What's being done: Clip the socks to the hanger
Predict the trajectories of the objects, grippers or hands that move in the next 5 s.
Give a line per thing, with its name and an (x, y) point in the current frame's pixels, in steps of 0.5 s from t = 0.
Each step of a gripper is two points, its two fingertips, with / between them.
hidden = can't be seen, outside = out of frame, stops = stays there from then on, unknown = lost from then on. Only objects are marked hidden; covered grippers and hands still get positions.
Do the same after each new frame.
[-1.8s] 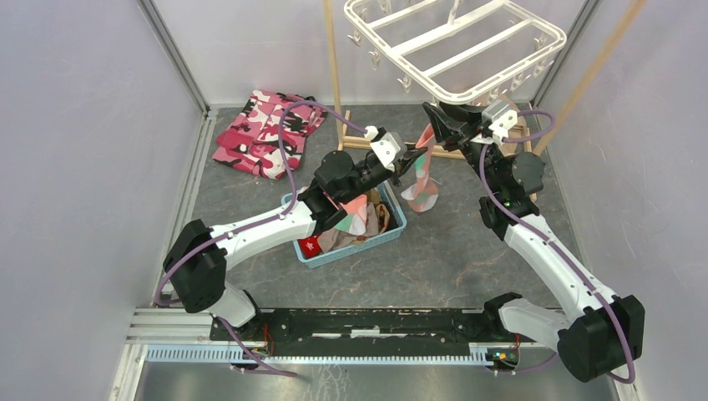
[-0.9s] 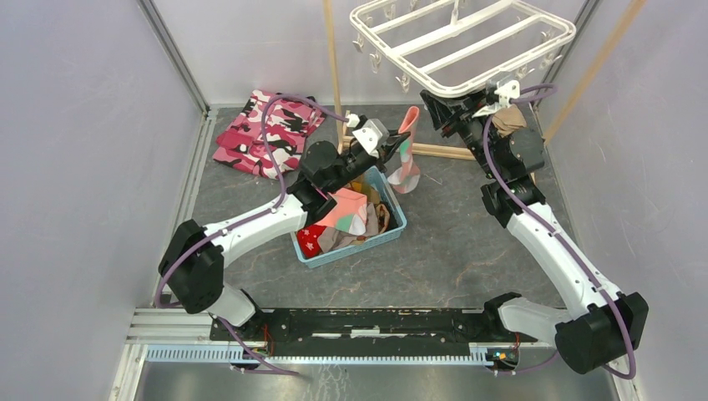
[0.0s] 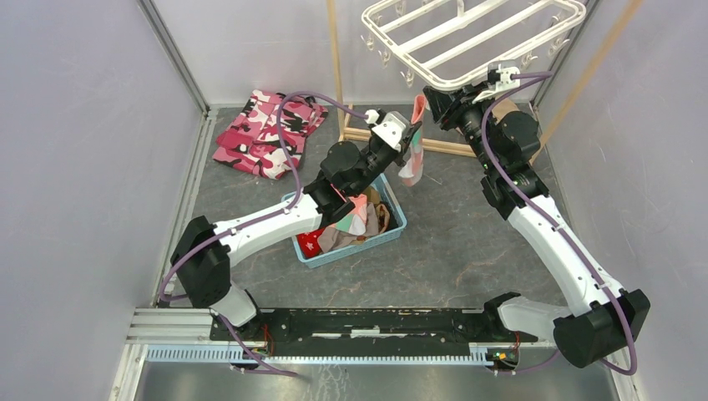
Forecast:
pink patterned sock: (414, 144) (417, 150) (420, 153) (420, 152) (420, 153) (421, 153) (421, 154) (422, 156) (423, 158) (421, 154) (418, 150)
robot's left gripper: (421, 121)/(421, 121) (423, 126)/(423, 126) (427, 126)/(427, 126) (429, 128)/(429, 128) (429, 129)/(429, 129) (429, 128)/(429, 128) (430, 128)/(430, 128) (431, 126)/(431, 126) (434, 128)/(434, 128) (432, 130)/(432, 130) (427, 124)/(427, 124)

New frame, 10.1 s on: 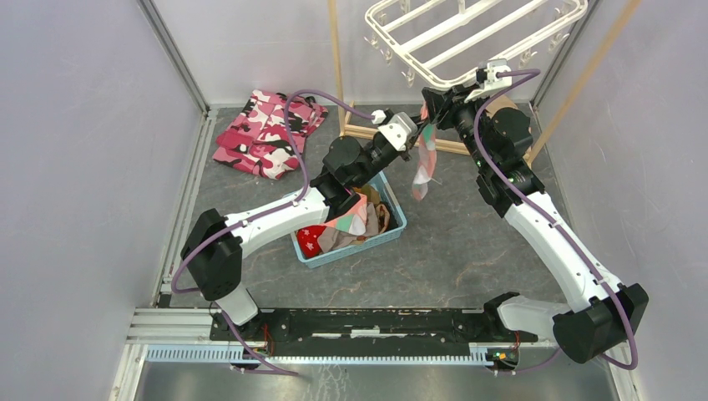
pink patterned sock: (425, 152) (425, 148) (425, 144) (426, 146) (413, 159) (425, 201) (429, 215) (429, 214) (429, 213) (428, 212) (427, 203)
white clip hanger: (476, 29) (470, 29) (465, 29) (448, 34) (459, 34) stops
robot's left gripper: (432, 115)/(432, 115) (432, 115)/(432, 115) (432, 115)/(432, 115) (433, 117)/(433, 117) (424, 115)/(431, 123) (411, 126)/(420, 136) (400, 170)/(411, 190) (448, 234)/(447, 256) (461, 236)/(460, 249) (458, 245)/(458, 245) (439, 226)/(439, 226)
robot's right gripper: (427, 88)/(439, 85) (420, 91)/(448, 85) (426, 97)/(461, 86) (455, 117)/(490, 101) (453, 141)/(485, 122) (452, 147)/(484, 127) (453, 172)/(479, 149) (470, 189)/(491, 174) (469, 198)/(487, 183) (470, 199)/(489, 185) (471, 196)/(487, 178)

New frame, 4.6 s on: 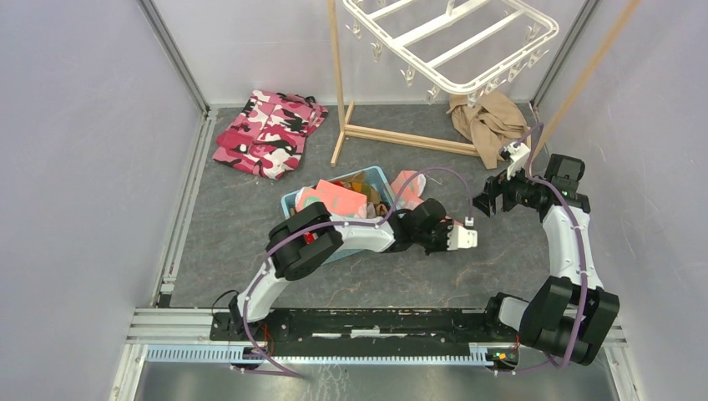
pink patterned sock: (428, 212) (426, 199) (416, 190) (413, 192) (412, 195) (412, 197) (412, 198) stops
robot's left gripper: (453, 245)/(453, 245) (439, 219)/(439, 219) (420, 200)/(420, 200) (422, 203)/(422, 203) (410, 192)/(415, 209) (412, 188)/(420, 210) (418, 199)/(418, 199) (410, 203)/(410, 203) stops
robot's right gripper: (471, 200)/(489, 186) (465, 201)/(478, 179) (439, 222)/(437, 191) (429, 207)/(428, 192) (426, 191)/(426, 191) (419, 195)/(419, 195) (419, 195)/(419, 195) (429, 195)/(430, 173) (427, 188)/(429, 176) (423, 195)/(424, 183) (422, 191)/(423, 180)

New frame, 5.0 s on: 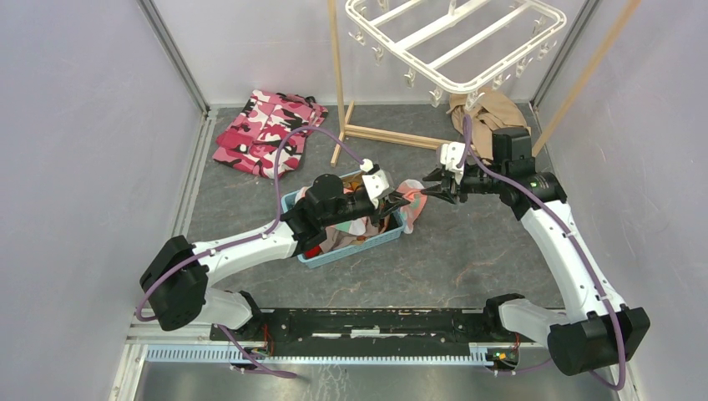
robot's left gripper: (410, 200)/(410, 200) (411, 201)/(411, 201) (411, 202)/(411, 202) (412, 204)/(412, 204) (411, 201)/(411, 201) (407, 194)/(412, 206) (409, 193)/(413, 201) (412, 198)/(412, 198) (405, 186)/(405, 186) (406, 181)/(406, 181) (402, 181)/(402, 181)
robot's right gripper: (422, 190)/(423, 180) (422, 190)/(423, 181) (422, 189)/(423, 179) (420, 191)/(421, 181) (417, 199)/(417, 199) (421, 182)/(421, 182) (420, 185)/(420, 185) (426, 181)/(429, 165) (428, 168)/(438, 146) (420, 171)/(432, 149) (429, 183)/(440, 159)

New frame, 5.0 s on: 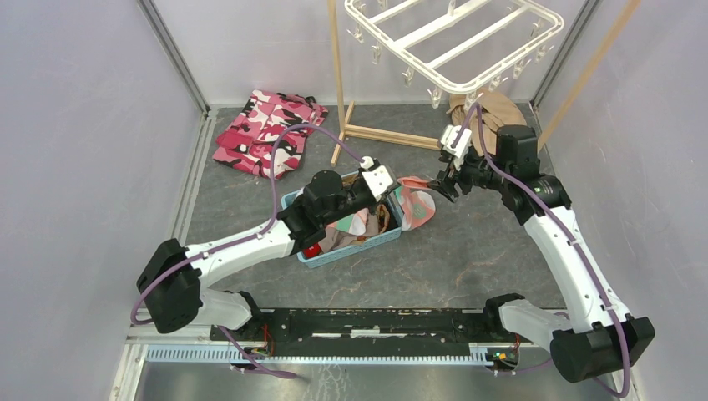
pink patterned sock: (416, 203) (416, 201) (416, 199) (416, 199) (416, 198) (414, 189) (411, 187) (410, 186) (411, 185) (412, 184) (412, 178)
robot's left gripper: (402, 180)/(402, 180) (401, 180)/(401, 180) (402, 179)/(402, 179) (408, 181)/(408, 181) (408, 180)/(408, 180) (405, 172)/(405, 172) (402, 170)/(402, 170) (401, 169)/(401, 169) (402, 168)/(402, 168) (402, 169)/(402, 169) (406, 162)/(406, 162)
robot's right gripper: (428, 183)/(440, 159) (432, 161)/(445, 136) (424, 171)/(430, 152) (413, 161)/(414, 158) (422, 157)/(431, 136) (427, 138)/(451, 108) (419, 121)/(450, 98) (418, 106)/(448, 89) (421, 95)/(448, 81) (426, 90)/(441, 82) (430, 87)/(436, 84)

